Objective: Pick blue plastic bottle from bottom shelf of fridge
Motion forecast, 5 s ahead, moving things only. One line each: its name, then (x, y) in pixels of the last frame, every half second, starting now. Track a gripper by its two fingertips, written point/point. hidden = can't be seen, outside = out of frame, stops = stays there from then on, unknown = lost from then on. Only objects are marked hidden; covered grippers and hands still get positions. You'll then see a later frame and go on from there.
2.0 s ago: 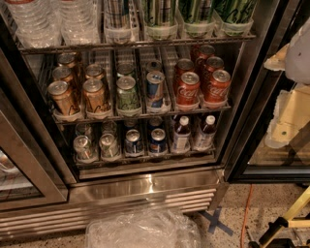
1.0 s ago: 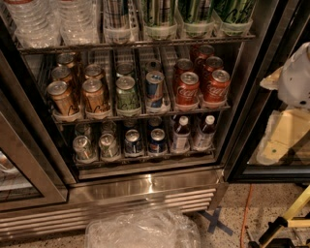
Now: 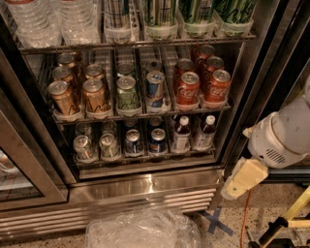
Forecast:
robot gripper: (224, 196)/(243, 132) (211, 196)/(238, 139) (203, 192)/(234, 141) (187, 186)/(224, 146) (175, 182)/(216, 150) (169, 178)/(214, 153) (173, 173)/(220, 153) (175, 171)/(222, 152) (180, 165)/(225, 149) (182, 161)/(227, 147) (180, 160)/(226, 147)

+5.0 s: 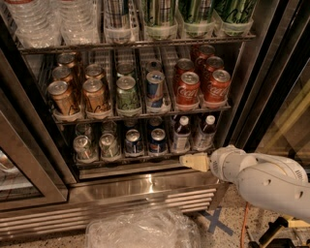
robot gripper: (180, 160)/(226, 147) (177, 158)/(224, 148) (173, 161)/(221, 153) (169, 164)/(218, 158) (167, 163)/(217, 159) (166, 160)/(216, 158) (165, 157)/(215, 157) (168, 154)/(216, 156) (170, 153)/(218, 156) (176, 152)/(211, 152) (181, 151)/(205, 151)

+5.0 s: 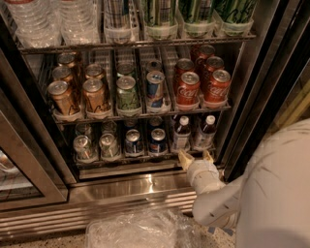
robot gripper: (181, 151)/(205, 151) (181, 148)/(207, 148) (183, 145)/(209, 145) (183, 144)/(212, 144) (185, 143)/(215, 143) (187, 143)/(216, 142) (189, 142)/(218, 141) (192, 135)/(219, 136) (193, 133)/(218, 134) (193, 133)/(216, 134) (193, 133)/(216, 134)

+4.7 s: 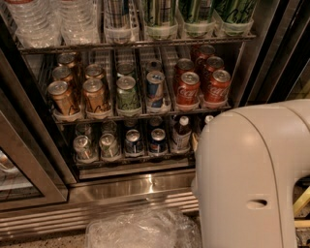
blue-labeled plastic bottle: (205, 133) (205, 133) (205, 133) (206, 132) (206, 132) (208, 131) (210, 131) (212, 130) (214, 132) (211, 136) (200, 140)
robot gripper: (193, 133)/(216, 134) (193, 133)/(216, 134) (194, 133)/(216, 134) (194, 132)/(217, 134) (195, 131)/(218, 133) (196, 131)/(219, 133) (198, 130)/(221, 133) (200, 130)/(224, 133) (201, 132)/(226, 135) (196, 137)/(223, 141) (185, 142)/(213, 145)

